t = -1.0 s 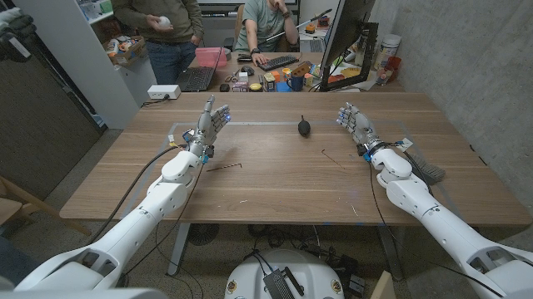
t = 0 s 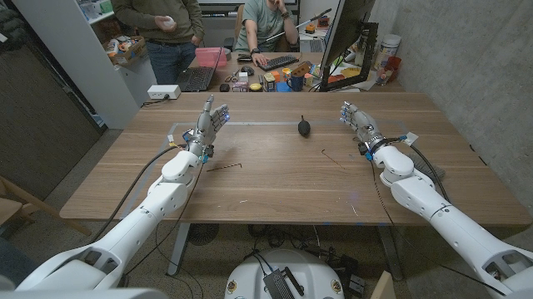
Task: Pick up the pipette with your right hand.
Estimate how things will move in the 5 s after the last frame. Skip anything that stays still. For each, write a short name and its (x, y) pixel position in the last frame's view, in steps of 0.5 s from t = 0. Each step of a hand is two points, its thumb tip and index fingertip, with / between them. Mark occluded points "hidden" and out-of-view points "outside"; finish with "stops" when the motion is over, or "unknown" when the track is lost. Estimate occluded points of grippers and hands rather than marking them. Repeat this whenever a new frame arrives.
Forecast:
right robot hand: (346, 102)/(341, 107) (335, 102)/(331, 101) (324, 101)/(320, 95) (313, 102)/(308, 91) (305, 102)/(297, 89) (302, 104)/(292, 87) (302, 108)/(292, 89) (302, 112)/(294, 94) (301, 116)/(294, 98) (296, 117)/(293, 99) (293, 121)/(292, 102)

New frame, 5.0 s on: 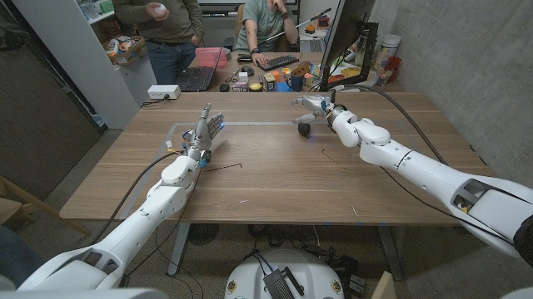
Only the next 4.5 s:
black rubber bulb pipette: (304, 127) (304, 127) (304, 127) (304, 127) (305, 127) (306, 126) (308, 126) (306, 121) (309, 108) (311, 84)
right robot hand: (293, 121)/(292, 102) (293, 125)/(292, 107) (292, 129)/(293, 112) (294, 130)/(296, 115) (300, 131)/(297, 117) (304, 132)/(298, 119) (306, 131)/(299, 120) (304, 126)/(297, 115) (306, 113)/(298, 104) (307, 89)/(302, 80)

